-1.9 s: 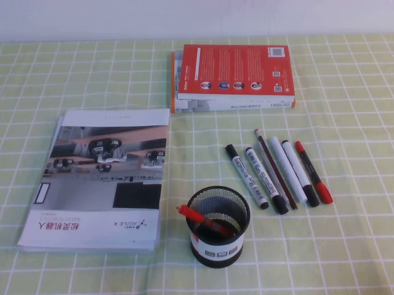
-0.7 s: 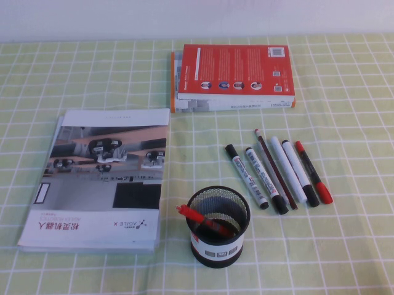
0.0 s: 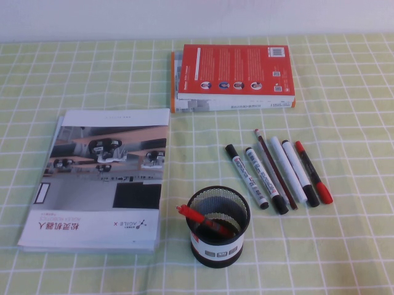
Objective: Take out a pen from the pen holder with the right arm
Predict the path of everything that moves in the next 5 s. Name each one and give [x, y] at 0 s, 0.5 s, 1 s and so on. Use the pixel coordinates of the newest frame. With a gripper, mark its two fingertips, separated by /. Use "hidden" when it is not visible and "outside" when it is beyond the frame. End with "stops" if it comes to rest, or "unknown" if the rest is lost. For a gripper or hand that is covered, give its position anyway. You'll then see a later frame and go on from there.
black robot gripper: outside outside outside [335, 180]/[338, 166] [214, 199]/[226, 181] [194, 226]/[225, 178] [173, 224]/[202, 193] [166, 212]/[196, 186] [167, 212]/[196, 186] [170, 209]/[196, 187] [175, 202]/[192, 187]

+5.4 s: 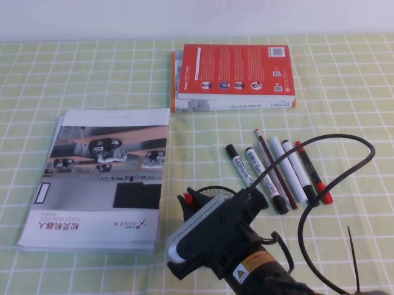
red retractable pen: [209, 219] [207, 214] [255, 156] [291, 144] [264, 163] [242, 178] [239, 180] [231, 181] stops
black robot gripper: [179, 195]/[188, 188] [177, 186]/[188, 178] [223, 117]/[239, 109] [275, 119]/[270, 101] [247, 136]/[249, 125] [225, 151]/[233, 146] [223, 153]/[236, 149] [229, 149]/[241, 142] [286, 189]/[282, 176] [326, 218]/[321, 206] outside

